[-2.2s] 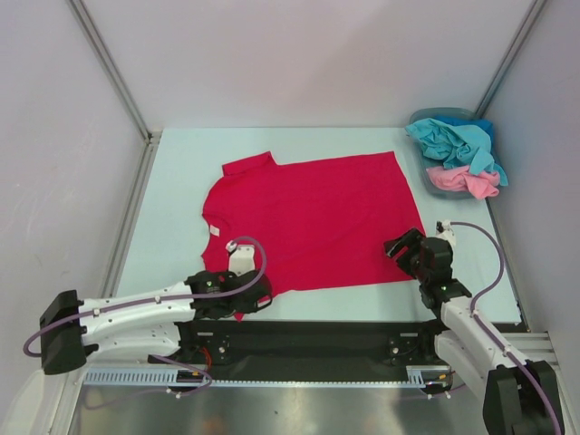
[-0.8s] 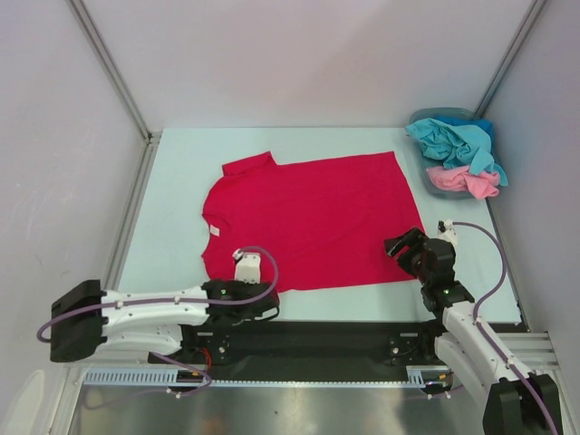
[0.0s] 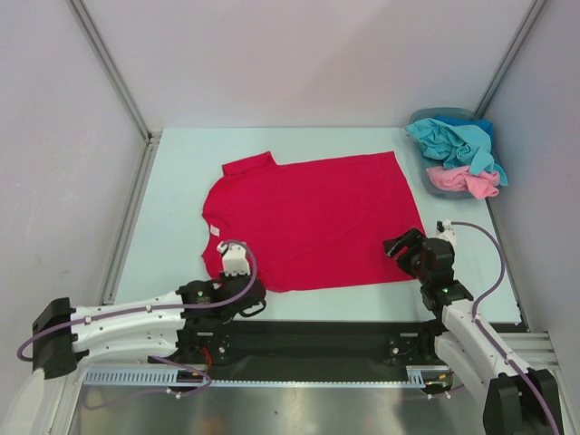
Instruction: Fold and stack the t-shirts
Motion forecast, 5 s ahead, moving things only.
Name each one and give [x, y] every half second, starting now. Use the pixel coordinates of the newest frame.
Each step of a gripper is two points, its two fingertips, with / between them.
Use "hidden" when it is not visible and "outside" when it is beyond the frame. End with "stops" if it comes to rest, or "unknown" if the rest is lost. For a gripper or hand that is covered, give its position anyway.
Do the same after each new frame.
robot's left gripper: [253, 286]/[253, 286] [252, 270]/[252, 270] [233, 267]/[234, 267] [239, 249]/[239, 249] [247, 268]/[258, 268] [235, 286]/[249, 285] [235, 293]/[247, 293] [251, 304]/[263, 306] [253, 308]/[264, 311] [255, 301]/[267, 304] [252, 286]/[264, 287]

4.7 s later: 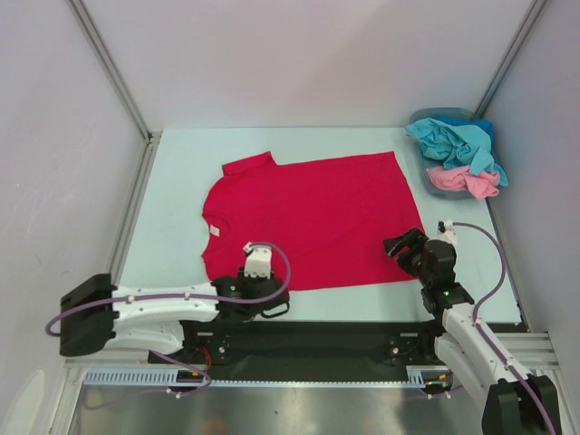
robot's left gripper: [254, 290]/[266, 292] [254, 287]/[266, 288] [254, 288]/[261, 289] [260, 284]/[260, 284] [279, 252]/[279, 252] [269, 263]/[277, 264] [268, 261]/[276, 262] [278, 282]/[286, 284] [276, 287]/[284, 289] [272, 288]/[279, 290] [272, 276]/[279, 278]

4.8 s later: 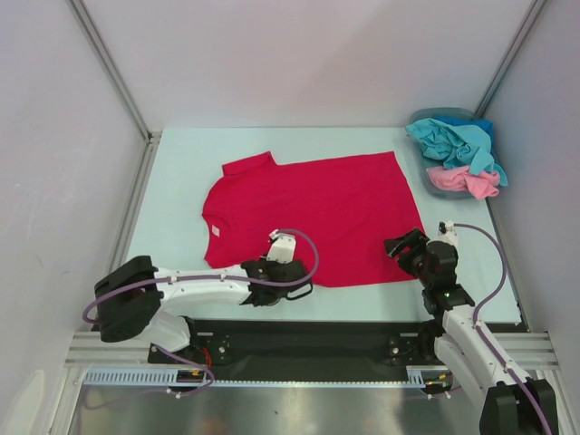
robot's left gripper: [270, 279]/[277, 281] [278, 271]/[283, 272] [280, 272]/[280, 272] [296, 253]/[296, 253] [285, 285]/[286, 285] [287, 292]/[300, 296] [288, 298]/[300, 306] [291, 297]/[302, 305] [288, 291]/[299, 297] [296, 292]/[300, 294] [294, 294]/[294, 294]

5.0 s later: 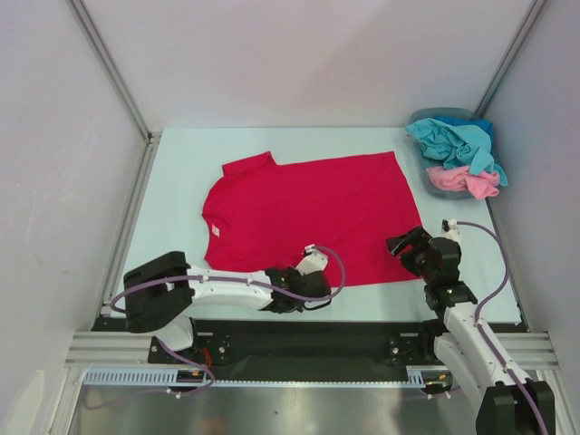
red t-shirt: [314, 226] [311, 229] [309, 231] [307, 234] stops
robot's left gripper: [293, 295]/[293, 295] [275, 324]/[275, 324] [252, 337]/[252, 337] [237, 341]/[241, 343] [242, 324]/[256, 328] [269, 225]/[287, 223] [252, 189]/[264, 184] [224, 177]/[235, 171] [203, 185]/[215, 179] [199, 184]/[211, 179] [213, 185]/[225, 179]
robot's right gripper: [388, 240]/[402, 252] [386, 237]/[401, 250] [386, 232]/[400, 245] [386, 232]/[400, 245] [386, 226]/[400, 239] [377, 167]/[391, 181] [358, 165]/[376, 177] [361, 167]/[379, 178] [360, 171]/[378, 182] [360, 174]/[377, 185] [355, 167]/[371, 178]

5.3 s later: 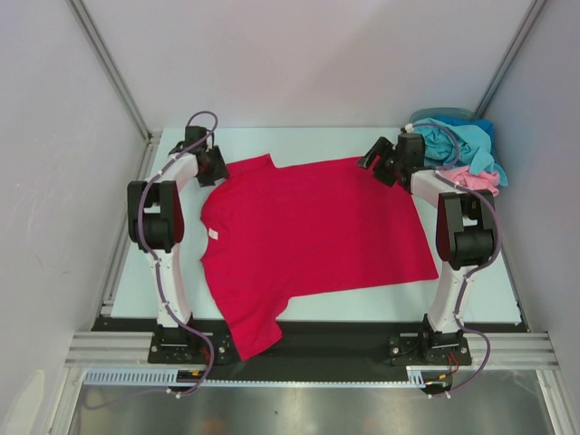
robot's left gripper: [215, 183]/[227, 178] [222, 182]/[223, 181] [220, 172]/[220, 172] [222, 154]/[222, 154] [218, 160]/[218, 160] [223, 163]/[223, 163] [220, 161]/[226, 158] [222, 152]/[228, 149] [247, 184]/[253, 182] [242, 185]/[248, 182] [239, 199]/[246, 197]
robot's right gripper: [358, 164]/[373, 175] [363, 168]/[377, 180] [360, 172]/[374, 184] [361, 168]/[374, 180] [368, 161]/[380, 173] [367, 166]/[380, 178] [366, 163]/[378, 175] [365, 163]/[378, 175] [361, 170]/[375, 183] [368, 186]/[383, 200] [373, 186]/[388, 201]

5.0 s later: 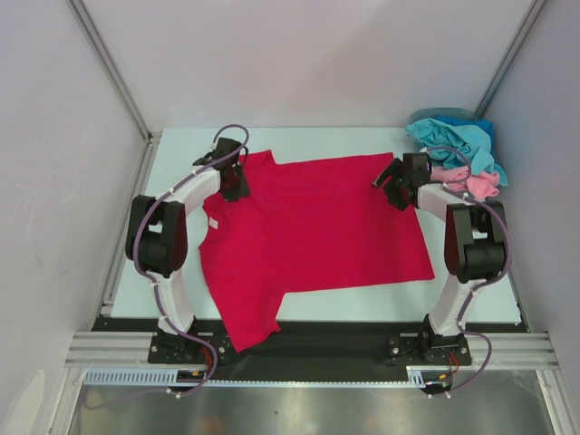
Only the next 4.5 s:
robot's left gripper: [239, 199]/[246, 197] [240, 201]/[246, 198] [240, 208]/[247, 206] [241, 202]/[247, 200] [238, 190]/[244, 189] [238, 186]/[244, 184] [238, 190]/[244, 188] [224, 155]/[232, 152] [242, 237]/[248, 233] [251, 273]/[257, 269]
robot's right gripper: [373, 185]/[388, 200] [371, 182]/[388, 195] [370, 181]/[387, 194] [369, 180]/[386, 193] [367, 177]/[384, 189] [365, 167]/[379, 181] [363, 164]/[377, 177] [385, 148]/[401, 162] [396, 222]/[409, 238] [393, 246]/[406, 264]

